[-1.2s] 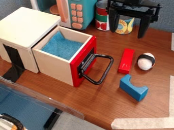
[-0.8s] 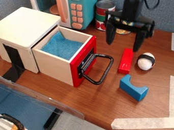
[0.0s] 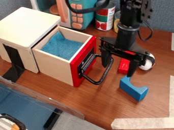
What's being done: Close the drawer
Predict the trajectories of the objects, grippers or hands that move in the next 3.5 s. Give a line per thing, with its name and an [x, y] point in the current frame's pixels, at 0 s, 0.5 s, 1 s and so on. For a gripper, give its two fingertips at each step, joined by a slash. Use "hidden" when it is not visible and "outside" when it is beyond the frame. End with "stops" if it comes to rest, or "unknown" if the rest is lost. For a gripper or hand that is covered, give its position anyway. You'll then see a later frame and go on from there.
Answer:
wooden drawer with red front and black handle: [68, 56] [67, 56] [65, 55] [58, 52] [47, 48] [35, 44] stops
blue arch block: [133, 89] [129, 92] [125, 95] [123, 97] stops
black robot gripper: [105, 67]/[129, 77] [105, 72]/[128, 81] [106, 77]/[128, 86] [98, 74]/[119, 81] [85, 65]/[105, 70] [74, 63]/[93, 66] [80, 56]/[100, 61] [83, 43]/[103, 48]

